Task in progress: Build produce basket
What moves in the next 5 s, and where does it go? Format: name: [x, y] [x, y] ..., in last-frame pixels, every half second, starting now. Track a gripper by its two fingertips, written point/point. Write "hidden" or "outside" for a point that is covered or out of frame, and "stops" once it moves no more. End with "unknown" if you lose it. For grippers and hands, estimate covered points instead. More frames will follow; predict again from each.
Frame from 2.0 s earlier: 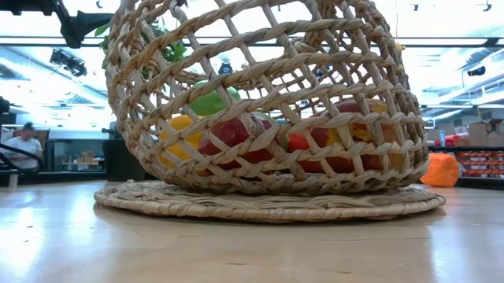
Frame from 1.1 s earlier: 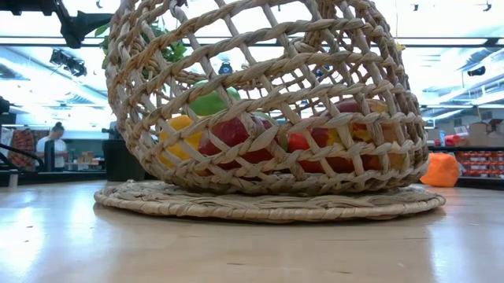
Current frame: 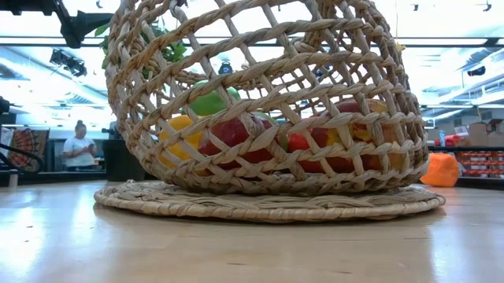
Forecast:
green cucumber: hidden hidden hidden [219, 10] [212, 33] [202, 64] [192, 95] [190, 101] stops
robot's right gripper: outside outside outside outside/[200, 9] [184, 12]/[195, 32] outside/[207, 11] outside outside outside outside outside

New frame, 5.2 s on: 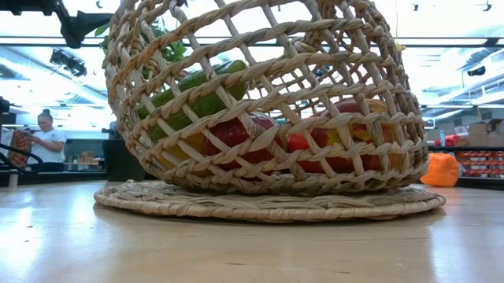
red apple: hidden hidden hidden hidden hidden hidden hidden hidden hidden [187, 5] [218, 39]
robot's right gripper: outside outside outside outside outside outside outside outside outside outside [234, 61]/[226, 46]

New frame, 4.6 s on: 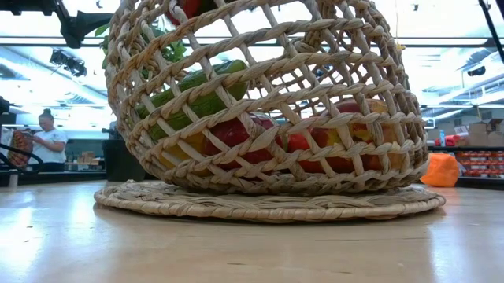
red apple: [187, 5] [225, 47] [235, 85] [246, 123] stops
yellow lemon: [184, 147] [184, 147] [193, 147] [202, 146] stops
dark red apple: [242, 145] [242, 145] [251, 143] [261, 142] stops
robot's right gripper: [199, 18]/outside [244, 67]/[237, 59] [275, 72]/[265, 79] outside/[248, 1] outside outside outside outside outside outside outside

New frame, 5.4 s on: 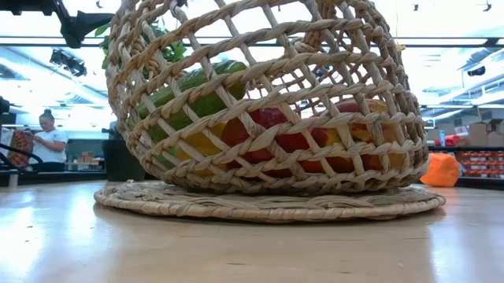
red peach: hidden hidden hidden hidden hidden [222, 15] [223, 15] hidden [213, 16] [224, 80] hidden
robot's right gripper: outside outside outside outside outside/[237, 4] [209, 6]/[210, 19] outside outside outside/[206, 17] [204, 30]/[215, 62] outside/[225, 15]

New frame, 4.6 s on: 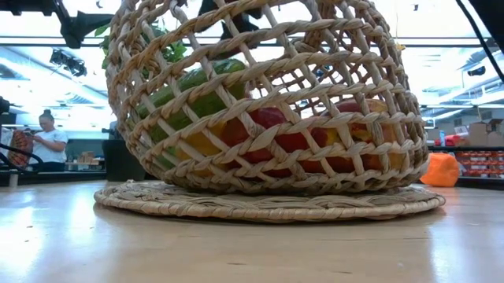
robot's right gripper: [201, 28]/[213, 61] outside/[242, 5] outside/[338, 14] [475, 45]/[446, 74] outside outside outside outside outside outside outside

